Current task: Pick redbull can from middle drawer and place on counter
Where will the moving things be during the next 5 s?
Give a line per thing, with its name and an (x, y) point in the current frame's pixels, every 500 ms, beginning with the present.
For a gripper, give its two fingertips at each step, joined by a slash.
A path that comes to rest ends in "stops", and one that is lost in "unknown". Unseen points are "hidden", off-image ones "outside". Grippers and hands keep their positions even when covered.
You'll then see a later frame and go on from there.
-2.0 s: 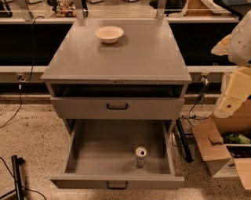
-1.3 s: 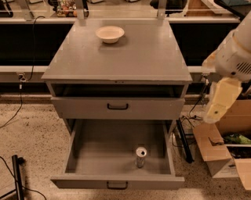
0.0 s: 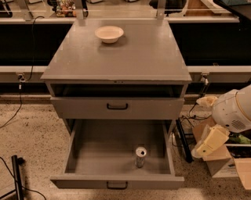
robot gripper with yellow fingers: (197, 101)/(194, 155) (181, 106)/(176, 158) (175, 102)/(168, 154) (169, 102)/(161, 151) (163, 105)/(156, 152) (158, 111)/(151, 155) (153, 116)/(146, 158) (148, 127)/(142, 168) (144, 133)/(139, 173) (142, 137)/(137, 174) (142, 138)/(135, 170)

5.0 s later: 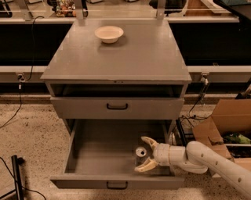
silver Red Bull can: (140, 157) (140, 157) (142, 154) (144, 149) (147, 145) (155, 136) (169, 122) (173, 108) (174, 92) (173, 75) (171, 61)
robot gripper with yellow fingers: (142, 138)/(135, 170) (138, 144)/(135, 161) (138, 143)/(136, 155) (140, 138)/(139, 150) (142, 133)/(142, 145) (150, 125)/(150, 137) (162, 110)/(162, 122) (166, 96)/(167, 108) (168, 78)/(169, 90) (168, 59)/(168, 70) (167, 43)/(166, 53)

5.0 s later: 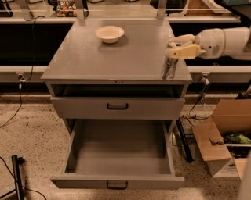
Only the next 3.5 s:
silver Red Bull can: (171, 61) (171, 57) (172, 56) (172, 56) stops
robot gripper with yellow fingers: (167, 43)/(166, 53) (168, 40)/(166, 48) (168, 39)/(166, 47) (168, 40)/(166, 48) (168, 40)/(166, 48) (168, 40)/(165, 50) (170, 37)/(163, 55) (173, 36)/(167, 58)

